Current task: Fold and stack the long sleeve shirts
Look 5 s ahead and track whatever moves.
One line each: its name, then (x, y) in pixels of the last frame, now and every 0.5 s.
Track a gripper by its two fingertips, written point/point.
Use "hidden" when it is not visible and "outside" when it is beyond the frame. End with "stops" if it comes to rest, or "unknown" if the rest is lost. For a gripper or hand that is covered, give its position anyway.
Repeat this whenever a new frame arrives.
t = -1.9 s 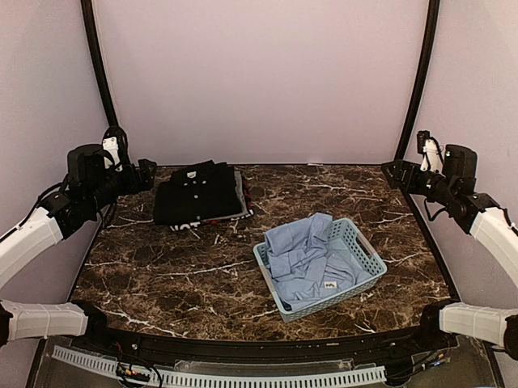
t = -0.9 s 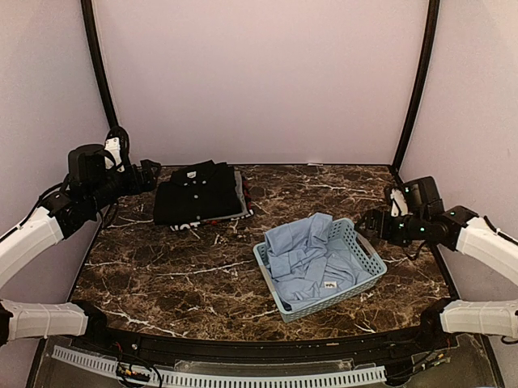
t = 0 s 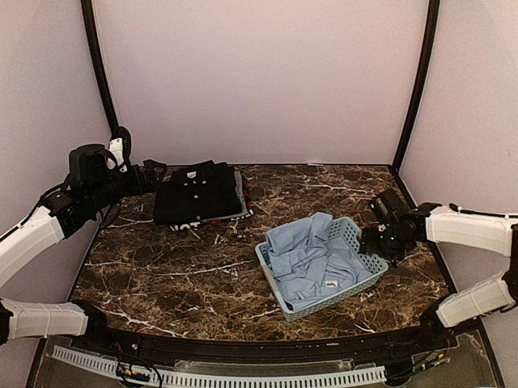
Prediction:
light blue plastic basket: (322, 267) (336, 222) (338, 211) (338, 210) (345, 211) (354, 212) (355, 212) (355, 212) (359, 212) stops
light blue long sleeve shirt: (312, 261) (329, 216) (333, 206) (333, 205) (341, 206) (350, 208) (351, 208) (350, 208) (355, 208) (359, 208) (360, 208)
stack of folded dark shirts: (202, 196) (202, 196) (202, 196) (202, 196) (202, 196) (202, 196) (188, 198) (162, 196) (158, 196) (145, 194) (138, 193)
robot's left gripper: (139, 172)/(166, 167) (141, 172)/(168, 167) (145, 178)/(172, 173) (151, 185)/(178, 179) (200, 172)/(230, 172) (231, 189)/(258, 194) (216, 199)/(240, 208) (182, 196)/(205, 205) (178, 195)/(202, 206) (161, 191)/(183, 202) (160, 195)/(184, 205)
robot's right gripper: (362, 246)/(388, 251) (348, 186)/(373, 185) (335, 178)/(365, 174) (366, 209)/(387, 209) (385, 207)/(404, 207) (379, 199)/(399, 200) (369, 205)/(390, 205) (368, 206)/(390, 206) (387, 210)/(407, 211) (395, 207)/(415, 207) (393, 204)/(414, 205)

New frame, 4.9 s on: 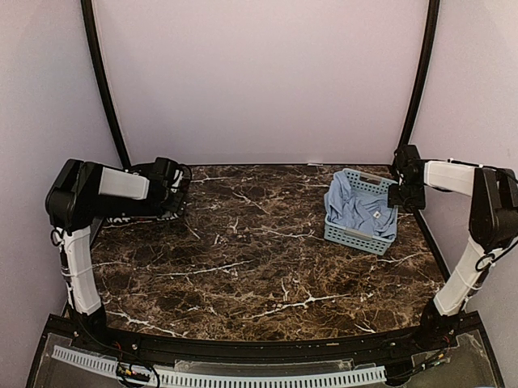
light blue plastic basket: (361, 212) (369, 213) (385, 214) (402, 214) stops
light blue long sleeve shirt: (359, 208) (366, 209) (382, 212) (400, 213) (401, 213) (401, 211) (398, 187) (313, 181) (253, 226) (233, 264) (233, 264)
robot's left gripper: (160, 195)/(183, 205) (178, 184)/(204, 192) (182, 179)/(209, 185) (182, 182)/(209, 187) (180, 186)/(208, 190) (178, 183)/(206, 187) (174, 179)/(203, 182) (181, 173)/(205, 174) (180, 176)/(203, 179) (197, 225)/(225, 234) (198, 247)/(225, 252)
robot's right gripper: (393, 204)/(414, 205) (388, 218)/(408, 218) (416, 215)/(432, 215) (422, 202)/(441, 202) (369, 194)/(395, 196) (378, 205)/(379, 205) (392, 117)/(393, 118) (319, 56)/(319, 56) (283, 152)/(288, 155) (289, 219)/(305, 216) (281, 245)/(296, 236)

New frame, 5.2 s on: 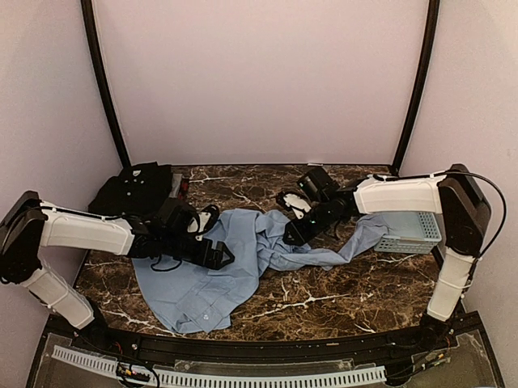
light blue long sleeve shirt: (233, 264) (237, 260) (248, 251) (256, 243) (262, 240) (270, 243) (270, 256) (266, 261) stops
robot's left gripper: (210, 253)/(233, 258) (236, 245)/(238, 246) (240, 216)/(243, 217) (237, 205)/(257, 207) (260, 210)/(261, 210) (265, 207)/(265, 207) (325, 289)/(326, 290) (286, 266)/(302, 285) (215, 219)/(237, 227) (197, 221)/(221, 227) (191, 223)/(215, 230)
robot's right gripper: (284, 241)/(294, 235) (298, 217)/(300, 215) (306, 183)/(306, 183) (303, 168)/(304, 168) (309, 165)/(309, 165) (332, 163)/(337, 163) (348, 186)/(368, 185) (323, 225)/(342, 219) (285, 259)/(301, 244) (271, 255)/(283, 241) (290, 248)/(290, 247)

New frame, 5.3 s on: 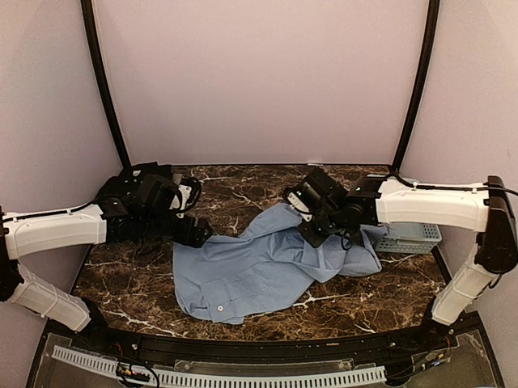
light blue long sleeve shirt: (267, 263) (285, 264) (294, 267) (294, 267) (281, 231) (282, 225) (290, 248) (289, 250) (290, 248) stops
robot's left gripper: (185, 224)/(212, 232) (210, 222)/(232, 234) (224, 239)/(244, 245) (234, 243)/(235, 243) (218, 169)/(218, 169) (196, 185)/(196, 185) (196, 247)/(210, 254) (233, 279)/(247, 297) (245, 303)/(259, 326) (250, 310)/(254, 317) (235, 291)/(236, 292)
robot's right gripper: (309, 227)/(309, 227) (353, 221)/(354, 221) (359, 221)/(360, 221) (357, 223)/(358, 222) (363, 196)/(364, 196) (360, 203)/(361, 203) (348, 236)/(348, 236) (330, 224)/(331, 224) (328, 225)/(328, 224) (329, 225)/(330, 224) (330, 230)/(331, 230)

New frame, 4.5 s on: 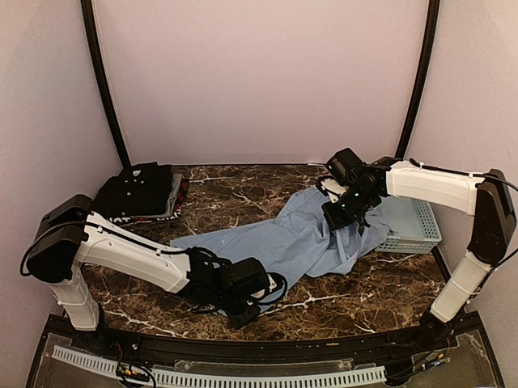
light blue long sleeve shirt: (290, 248) (290, 245) (290, 241) (291, 238) (291, 237) (288, 214) (292, 176) (281, 159) (271, 160) (269, 161) (263, 140)
robot's left gripper: (250, 309)/(255, 317) (237, 298)/(237, 298) (188, 220)/(189, 220) (182, 218)/(183, 218) (182, 216)/(183, 217) (165, 193)/(165, 194) (168, 131)/(169, 131) (103, 65)/(104, 65) (30, 72)/(30, 72) (110, 90)/(111, 90) (107, 71)/(108, 71)
robot's right gripper: (329, 225)/(330, 224) (331, 229)/(331, 229) (311, 247)/(327, 240) (336, 223)/(354, 219) (339, 230)/(349, 228) (360, 184)/(361, 184) (372, 107)/(372, 107) (438, 37)/(438, 37) (516, 40)/(516, 39) (411, 58)/(411, 58) (394, 65)/(394, 66)

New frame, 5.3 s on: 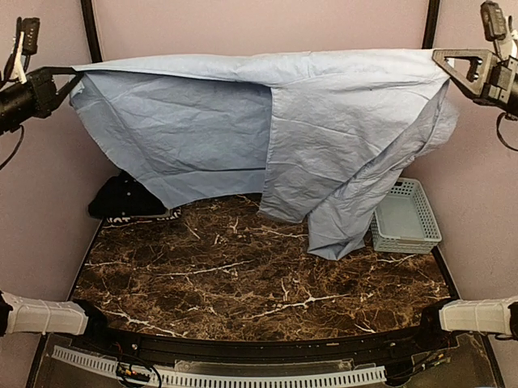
light blue long sleeve shirt: (269, 133) (267, 178) (265, 247) (260, 267) (260, 258) stops
robot's left gripper: (81, 71)/(82, 71) (39, 68)/(39, 68) (164, 173)/(165, 174) (171, 188)/(171, 188) (178, 177)/(182, 177) (162, 162)/(188, 162) (204, 210)/(225, 212) (234, 284)/(254, 293) (247, 311)/(266, 325) (256, 317)/(257, 318) (255, 281)/(256, 281)
robot's right gripper: (432, 53)/(432, 54) (481, 47)/(480, 47) (355, 162)/(356, 163) (333, 197)/(333, 197) (329, 175)/(335, 177) (333, 167)/(353, 173) (320, 197)/(341, 199) (320, 223)/(340, 224) (322, 227)/(342, 228) (323, 227)/(342, 227) (326, 216)/(346, 217)

